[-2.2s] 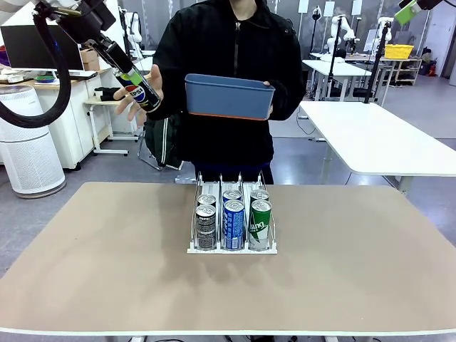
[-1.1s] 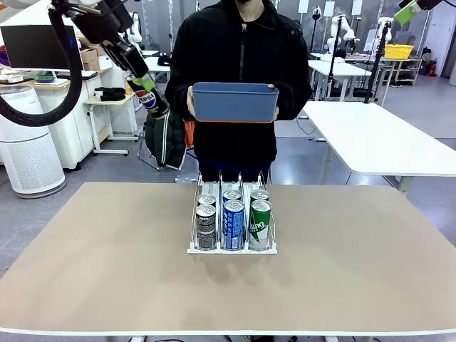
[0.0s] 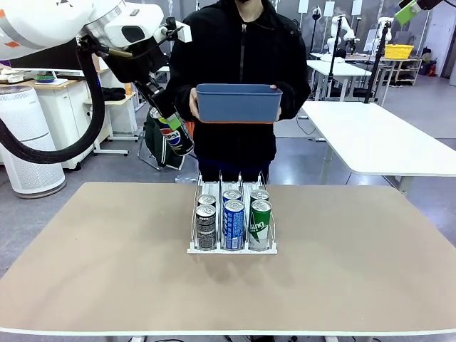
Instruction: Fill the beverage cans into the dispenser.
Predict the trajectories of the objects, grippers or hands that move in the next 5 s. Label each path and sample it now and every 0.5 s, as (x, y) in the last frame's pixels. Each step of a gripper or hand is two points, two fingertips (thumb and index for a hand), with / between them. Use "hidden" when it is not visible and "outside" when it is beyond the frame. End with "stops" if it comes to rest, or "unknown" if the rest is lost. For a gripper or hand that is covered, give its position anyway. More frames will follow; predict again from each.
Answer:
black Pepsi can with lime mark: (172, 131) (175, 146) (185, 173) (203, 207) (210, 228) (202, 234) (193, 227) (194, 226) (197, 224) (201, 219) (203, 220)
black Pepsi can: (206, 227) (206, 227) (206, 227) (206, 227) (206, 227) (206, 227) (206, 227) (206, 226) (207, 222) (208, 218) (209, 214)
black Pepsi can: (207, 215) (207, 215) (207, 215) hidden hidden (207, 215) (207, 215) (207, 214) (207, 211) (207, 207) (208, 203)
robot's left gripper: (176, 126)/(167, 116) (177, 138)/(165, 130) (188, 168)/(175, 157) (211, 206)/(197, 194) (216, 226)/(205, 214) (209, 234)/(200, 221) (197, 226)/(187, 212) (200, 224)/(190, 211) (202, 224)/(191, 212) (206, 216)/(195, 205) (209, 216)/(198, 206)

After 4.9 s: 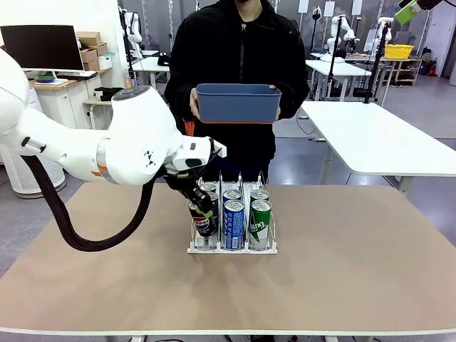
black Pepsi can with lime mark: (202, 217) (204, 227) stops
robot's left gripper: (208, 214)/(197, 203) (210, 224)/(199, 213) (210, 224)/(199, 214) (212, 224)/(201, 214) (214, 233)/(197, 217) (210, 206)/(190, 188) (210, 203)/(189, 185) (210, 204)/(189, 186) (209, 193)/(187, 177) (172, 151)/(152, 136) (133, 99)/(115, 86)

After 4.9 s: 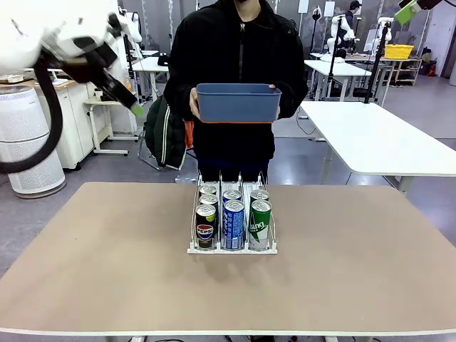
green soda can: hidden hidden hidden hidden hidden hidden hidden hidden hidden (254, 91) (303, 68)
hand on the left: (194, 88)/(199, 111) (195, 87)/(200, 111) (199, 87)/(201, 111) (205, 87)/(202, 112) (208, 88)/(202, 112) (207, 88)/(202, 112) (208, 89)/(202, 112) (209, 90)/(202, 112) (209, 89)/(202, 112) (209, 87)/(202, 110) (209, 85)/(202, 109)
hand on the right: (269, 86)/(276, 110) (271, 87)/(278, 110) (272, 87)/(279, 111) (273, 87)/(280, 111) (272, 88)/(279, 112) (272, 88)/(279, 112) (263, 92)/(270, 111) (249, 97)/(253, 110) (241, 98)/(243, 107) (251, 90)/(251, 98) (292, 74)/(304, 78)
robot's left gripper: (140, 112)/(121, 98) (125, 65)/(108, 56) (125, 68)/(107, 58) (131, 68)/(108, 63) (135, 59)/(112, 52) (127, 61)/(111, 52) (124, 57)/(109, 48) stops

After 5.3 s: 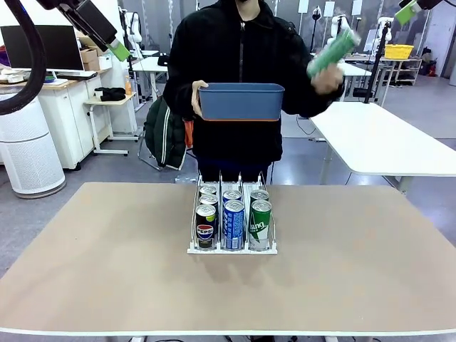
green soda can: (333, 53) (314, 87) (314, 81) (317, 82) (322, 84) (324, 85) stops
blue plastic bin: (241, 102) (229, 106) (222, 107) (225, 107) (230, 107) (233, 108) stops
hand on the left: (208, 85)/(202, 108) (198, 86)/(189, 108) (192, 87)/(182, 108) (194, 88)/(184, 109) (198, 88)/(189, 110) (201, 88)/(192, 111) stops
hand on the right: (316, 65)/(335, 66) (299, 85)/(309, 101) (298, 81)/(311, 96) (300, 82)/(315, 97) (305, 84)/(319, 99) stops
robot's right gripper: (400, 11)/(396, 22) (400, 11)/(396, 22) (400, 11)/(396, 22) (400, 11)/(396, 22) (395, 27)/(393, 36) (374, 41)/(370, 51) (354, 47)/(346, 59) (344, 63)/(337, 74) (338, 73)/(332, 82) (334, 79)/(328, 86) (328, 85)/(327, 86)

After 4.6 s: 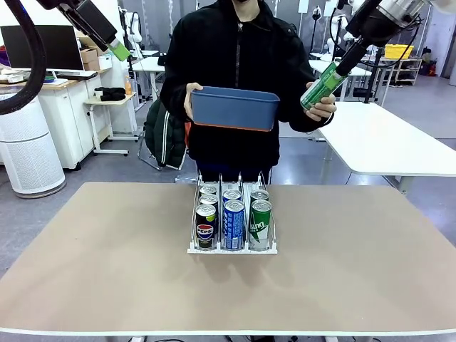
green soda can: (324, 85) (323, 88) (324, 88) (324, 88) (324, 88) (324, 88) (324, 88) (324, 89) (326, 93) (334, 107) (343, 122)
hand on the right: (308, 85)/(321, 100) (307, 87)/(321, 103) (307, 87)/(321, 103) (307, 87)/(321, 103) (307, 88)/(321, 103) (307, 87)/(322, 103) (307, 85)/(325, 104) (309, 76)/(338, 108) (308, 71)/(344, 112) (296, 78)/(317, 112) (283, 86)/(291, 111)
robot's right gripper: (334, 79)/(328, 87) (329, 84)/(327, 86) (332, 81)/(327, 87) (332, 81)/(327, 86) (332, 81)/(328, 86) (332, 81)/(328, 86) (332, 82)/(328, 87) (332, 82)/(327, 87) (332, 82)/(327, 87) (334, 82)/(330, 87) (347, 97)/(344, 102)

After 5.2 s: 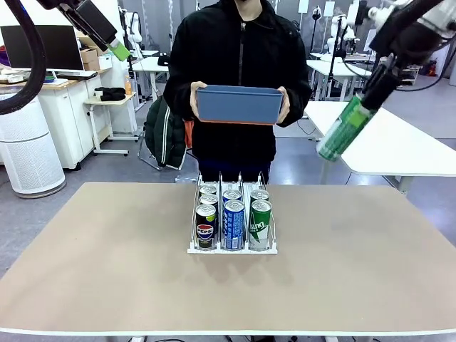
green soda can: (346, 128) (341, 149) (344, 146) (344, 148) (329, 168) (313, 188) (301, 203) (292, 216) (286, 222) (282, 224) (277, 223)
robot's right gripper: (352, 116)/(351, 123) (346, 139)/(346, 146) (349, 135)/(349, 143) (349, 137)/(349, 145) (350, 156)/(347, 166) (333, 178)/(324, 190) (309, 193)/(299, 206) (298, 207)/(288, 221) (288, 212)/(278, 226) (287, 214)/(277, 228) (284, 212)/(274, 225)

